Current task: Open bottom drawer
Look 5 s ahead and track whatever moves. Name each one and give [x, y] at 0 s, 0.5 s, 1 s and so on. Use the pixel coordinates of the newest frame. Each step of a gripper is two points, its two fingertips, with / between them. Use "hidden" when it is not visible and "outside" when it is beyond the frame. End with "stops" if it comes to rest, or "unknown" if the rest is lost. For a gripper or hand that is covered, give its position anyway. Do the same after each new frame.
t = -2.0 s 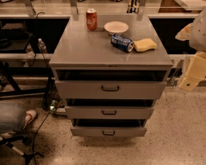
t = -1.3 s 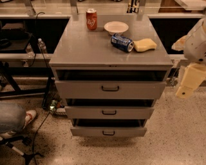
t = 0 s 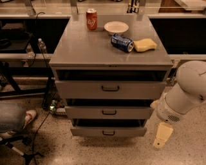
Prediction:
robot gripper with yellow fingers: [151, 105]/[155, 149] [147, 113]/[151, 153] [139, 123]/[141, 159] [134, 132]/[136, 164] [131, 134]/[134, 164] [128, 137]/[132, 164] [125, 140]/[130, 164] [125, 136]/[130, 163] [124, 131]/[131, 157] [124, 127]/[132, 154] [123, 125]/[131, 151]

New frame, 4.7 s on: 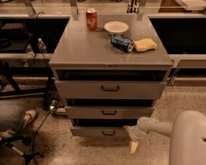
grey drawer with black handle: [108, 128] [108, 128] [108, 128] [108, 128] [108, 128] [109, 128] [109, 130] [109, 130] [109, 132] stops
robot gripper with yellow fingers: [124, 127]/[132, 153] [123, 125]/[131, 151] [122, 124]/[130, 149] [121, 123]/[128, 148] [121, 124]/[125, 145] [122, 125]/[124, 140] [123, 128]/[125, 139] [124, 130]/[125, 139] [125, 131]/[126, 141] stops

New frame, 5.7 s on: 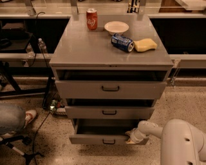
grey drawer with black handle: [109, 132] [109, 132] [109, 133] [109, 133] [109, 133] [109, 133] [109, 133] [109, 134] [109, 136] [109, 137] [109, 138]
robot gripper with yellow fingers: [125, 133]/[126, 143] [125, 133]/[126, 143] [126, 134]/[127, 143] [126, 134]/[127, 147] [126, 129]/[131, 156] [127, 131]/[133, 158] [128, 133]/[132, 158] [129, 137]/[130, 152] [129, 140]/[130, 150] [130, 141]/[130, 151] [130, 143]/[131, 152]

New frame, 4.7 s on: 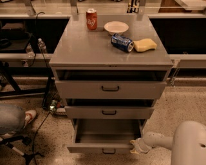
grey drawer with black handle: [109, 137] [109, 138] [109, 138] [109, 140] [109, 141] stops
robot gripper with yellow fingers: [130, 142]/[130, 151] [131, 143]/[131, 153] [131, 144]/[132, 153] [133, 148]/[133, 158] [134, 149]/[134, 160] [134, 150]/[134, 161] [134, 150]/[134, 161] [134, 151]/[136, 164] [136, 146]/[140, 164] [144, 140]/[146, 164] [154, 132]/[152, 162]

